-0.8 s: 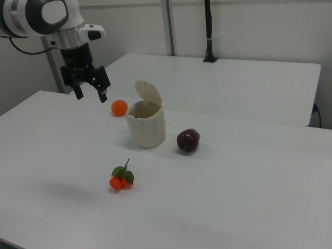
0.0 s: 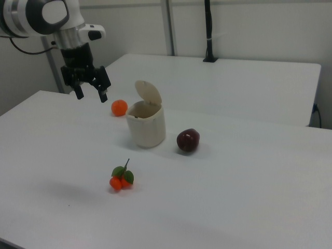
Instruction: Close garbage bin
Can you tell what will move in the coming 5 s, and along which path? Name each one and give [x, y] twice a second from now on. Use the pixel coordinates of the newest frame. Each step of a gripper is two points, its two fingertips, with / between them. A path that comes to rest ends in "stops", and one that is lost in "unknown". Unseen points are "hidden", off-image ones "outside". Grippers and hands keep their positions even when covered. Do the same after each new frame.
cream garbage bin lid: [148, 93] [148, 93] [148, 93] [148, 93] [148, 93] [148, 93] [148, 93] [148, 93] [148, 93] [147, 95] [145, 100]
gripper: [105, 101]/[84, 99] [105, 101]/[84, 99] [98, 104]/[93, 104] [99, 101]/[99, 101] [116, 91]/[116, 91] [135, 80]/[135, 80] [147, 74]/[146, 74] [153, 74]/[152, 74] [154, 78]/[153, 78] [153, 83]/[153, 83] [147, 97]/[147, 97]

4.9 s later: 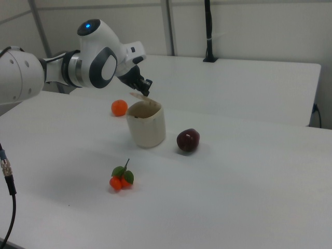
cream garbage bin lid: [145, 99] [144, 103] [144, 107] stops
gripper: [149, 94]/[149, 94] [146, 103]/[145, 103] [144, 109]/[144, 109] [143, 111]/[143, 111] [143, 112]/[143, 112] [144, 112]/[143, 112] [144, 112]/[143, 112] [143, 112]/[143, 112] [136, 106]/[136, 106] [110, 105]/[110, 105] [92, 103]/[92, 103]

